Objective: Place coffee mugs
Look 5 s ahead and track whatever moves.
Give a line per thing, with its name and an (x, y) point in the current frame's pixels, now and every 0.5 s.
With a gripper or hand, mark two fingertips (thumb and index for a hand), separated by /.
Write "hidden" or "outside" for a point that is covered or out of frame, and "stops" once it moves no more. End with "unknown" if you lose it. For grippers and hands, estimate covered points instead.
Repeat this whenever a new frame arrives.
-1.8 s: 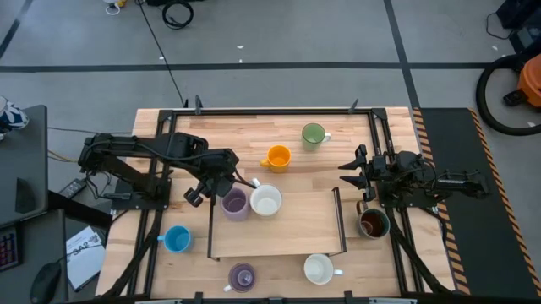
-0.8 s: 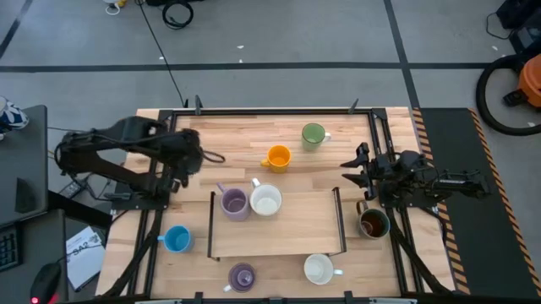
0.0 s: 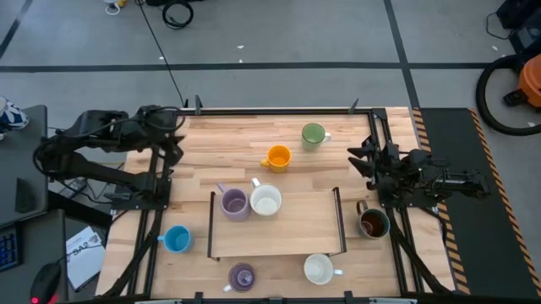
yellow mug: (277, 159) (277, 159) (277, 159) (277, 159) (277, 159) (277, 159) (277, 159) (280, 158) (281, 158) (284, 154) (294, 148)
robot's left gripper: (178, 130)/(185, 138) (191, 129)/(198, 137) (201, 142)/(206, 151) (199, 150)/(205, 158) stops
robot's right gripper: (348, 156)/(347, 149) (337, 147)/(338, 140) (310, 136)/(312, 129) (285, 129)/(287, 122) (279, 138)/(281, 132) (279, 145)/(280, 139) (280, 148)/(281, 142) (281, 152)/(283, 146) (282, 150)/(283, 149) (287, 147)/(287, 146) (299, 137)/(299, 136)

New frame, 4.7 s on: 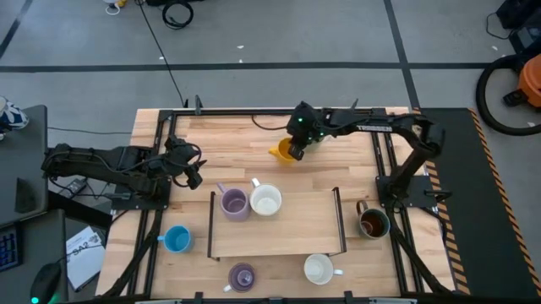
yellow mug: (286, 151) (300, 146) (303, 163) (303, 182) (301, 188) (298, 193) stops
robot's right gripper: (290, 143)/(291, 142) (309, 136)/(309, 135) (315, 156)/(315, 156) (313, 177)/(313, 177) (308, 184)/(309, 183) (308, 186)/(309, 186) (308, 189)/(310, 188) (306, 189)/(308, 187) (304, 190)/(308, 187) (301, 183)/(305, 180) (319, 173)/(322, 169)

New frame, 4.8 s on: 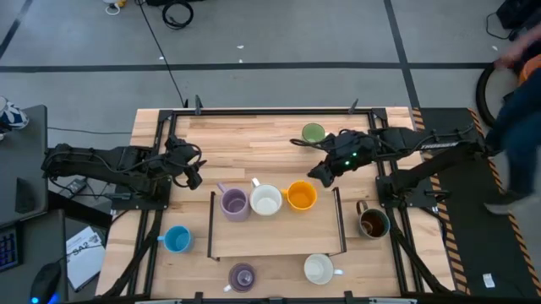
green mug: (314, 137) (314, 137) (314, 137) (314, 137) (314, 137) (314, 137) (314, 137) (314, 137) (314, 142) (320, 144) (327, 147)
passerby's hand: (496, 64)/(500, 69) (447, 41)/(451, 49) outside (309, 23)/(314, 28) (193, 7)/(199, 11) (144, 9)/(150, 13) outside outside outside outside outside
robot's right gripper: (308, 176)/(312, 173) (323, 178)/(327, 174) (314, 192)/(317, 188) (310, 200)/(314, 195) (312, 177)/(316, 174) (324, 141)/(329, 139) (326, 131)/(332, 130) (323, 137)/(329, 137) (320, 146)/(325, 145) (325, 142)/(325, 142) (336, 139)/(336, 139)

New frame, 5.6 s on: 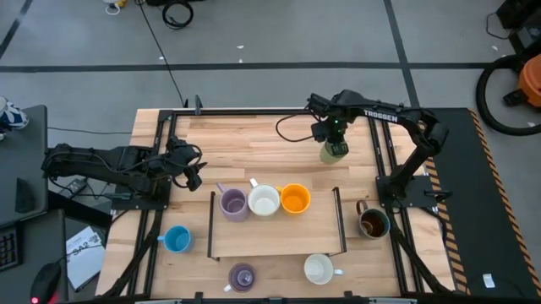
green mug: (332, 151) (332, 151) (331, 151) (330, 150) (330, 148) (330, 148) (330, 147) (328, 146) (326, 145) (323, 148) (320, 151)
robot's right gripper: (332, 142)/(332, 142) (329, 143)/(329, 142) (331, 143)/(331, 142) (331, 144)/(330, 140) (332, 139)/(332, 133) (333, 138)/(336, 133) (333, 138)/(336, 134) (334, 136)/(334, 136) (334, 137)/(334, 137) (336, 133)/(336, 133) (327, 129)/(327, 129)

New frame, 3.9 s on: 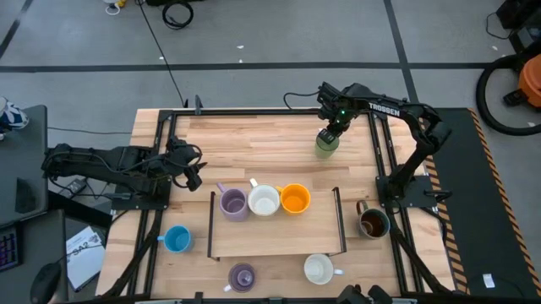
green mug: (326, 144) (323, 147) (320, 150) (319, 157) (324, 179) (330, 193) stops
robot's right gripper: (334, 136)/(334, 136) (336, 136)/(336, 136) (331, 126)/(331, 126) (324, 147)/(324, 147) (331, 167)/(331, 167) (338, 182)/(338, 182) (337, 184)/(337, 184) (333, 186)/(334, 183) (333, 188)/(334, 181) (332, 187)/(334, 179) (340, 173)/(341, 165)

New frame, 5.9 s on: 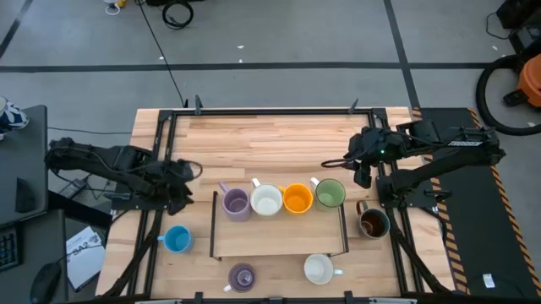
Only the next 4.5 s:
blue mug: (178, 239) (178, 239) (178, 239) (178, 240) (178, 249) (179, 261) (186, 269) (212, 258) (225, 241) (227, 242)
robot's left gripper: (192, 195)/(193, 203) (183, 218)/(183, 228) (183, 221)/(183, 231) (184, 221)/(184, 230) (181, 228)/(181, 230) (184, 238)/(184, 239) (183, 256)/(183, 258) (203, 249)/(204, 250) (218, 227)/(219, 228) (218, 231)/(219, 232)

